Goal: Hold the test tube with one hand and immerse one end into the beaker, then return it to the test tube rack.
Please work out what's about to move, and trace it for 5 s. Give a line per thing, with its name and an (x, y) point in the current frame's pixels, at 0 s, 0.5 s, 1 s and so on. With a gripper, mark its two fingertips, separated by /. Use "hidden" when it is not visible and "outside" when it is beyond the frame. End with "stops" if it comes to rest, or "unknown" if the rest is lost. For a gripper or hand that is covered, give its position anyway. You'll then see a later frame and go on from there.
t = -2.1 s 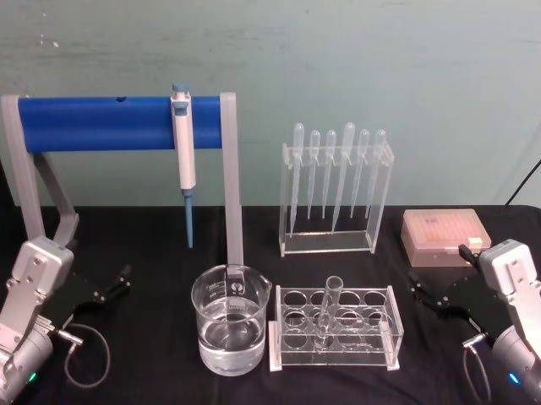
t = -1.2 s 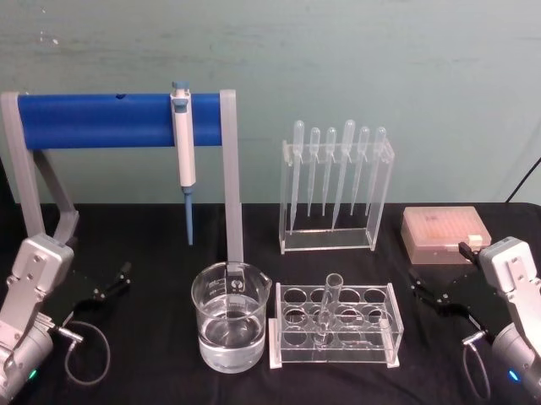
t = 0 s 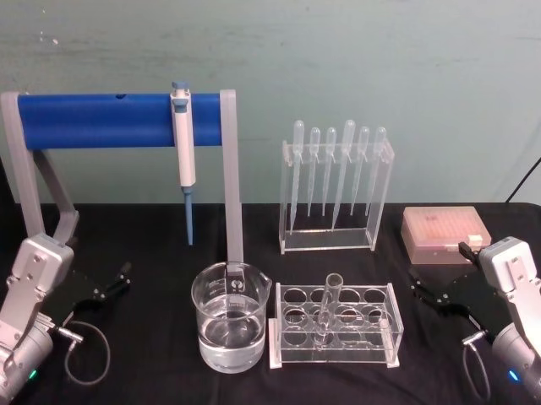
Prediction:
clear glass test tube: (328, 312) (328, 312) (328, 312) (328, 312) (328, 312) (328, 312) (328, 312) (328, 312) (329, 304) (329, 273) (299, 245)
robot's right gripper: (414, 276)/(461, 250) (417, 271)/(464, 245) (417, 270)/(463, 237) (380, 340)/(408, 286) (337, 340)/(359, 283) (312, 327)/(332, 272) (313, 319)/(328, 279) (320, 305)/(325, 291) (322, 302)/(327, 289) (322, 266)/(328, 254) (306, 215)/(312, 203)

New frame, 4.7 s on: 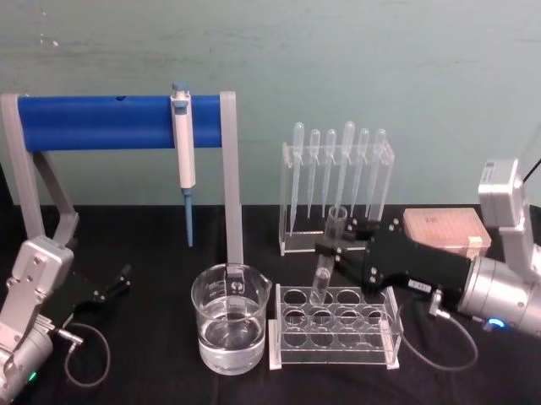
clear glass test tube: (328, 256) (280, 238) (240, 230) (237, 258) (237, 276) (236, 291) stops
robot's right gripper: (320, 243)/(326, 231) (285, 200)/(291, 187) (227, 217)/(233, 205) (226, 252)/(231, 240) (226, 276)/(231, 264) (227, 282)/(231, 270) stops

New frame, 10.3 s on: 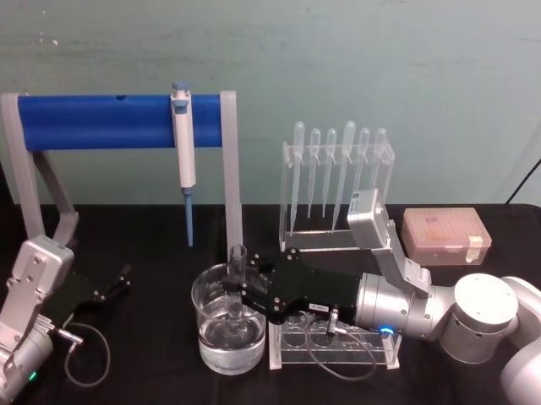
clear glass test tube: (236, 289) (236, 289) (236, 289) (236, 289) (236, 289) (236, 289) (236, 289) (236, 287) (235, 280) (241, 251) (272, 237)
robot's right gripper: (227, 281)/(232, 269) (227, 281)/(231, 269) (227, 281)/(231, 269) (227, 281)/(231, 269) (227, 281)/(231, 269) (227, 281)/(232, 269) (227, 281)/(232, 269) (227, 281)/(231, 269) (226, 270)/(231, 258) (234, 237)/(239, 224) (262, 213)/(267, 199)

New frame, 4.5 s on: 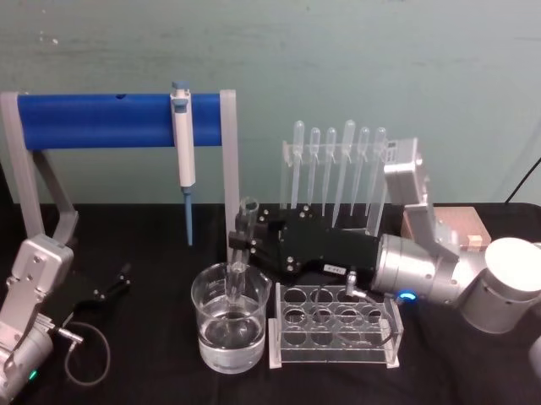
clear glass test tube: (241, 251) (272, 237) (304, 230) (334, 253) (336, 267) (335, 280) (334, 289) (333, 298) (332, 303) (330, 304) (330, 307)
robot's right gripper: (234, 237)/(239, 224) (262, 213)/(267, 199) (299, 221)/(305, 208) (328, 242)/(333, 230) (328, 257)/(334, 244) (328, 268)/(334, 256) (331, 279)/(337, 267) (327, 289)/(332, 277) (324, 293)/(330, 282) (321, 295)/(327, 284) (319, 298)/(327, 281)

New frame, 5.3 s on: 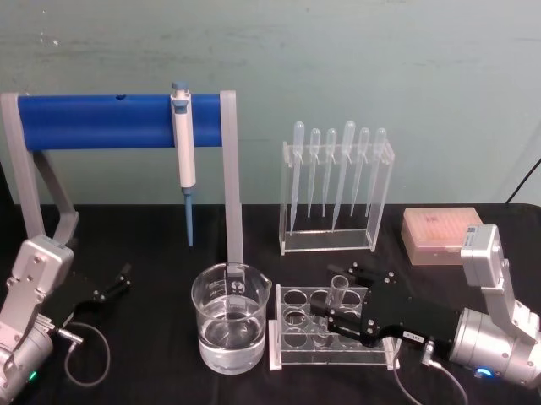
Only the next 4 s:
robot's right gripper: (315, 304)/(329, 275) (311, 315)/(335, 266) (302, 290)/(328, 235) (360, 240)/(404, 197) (428, 256)/(480, 235) (429, 264)/(480, 246) stops

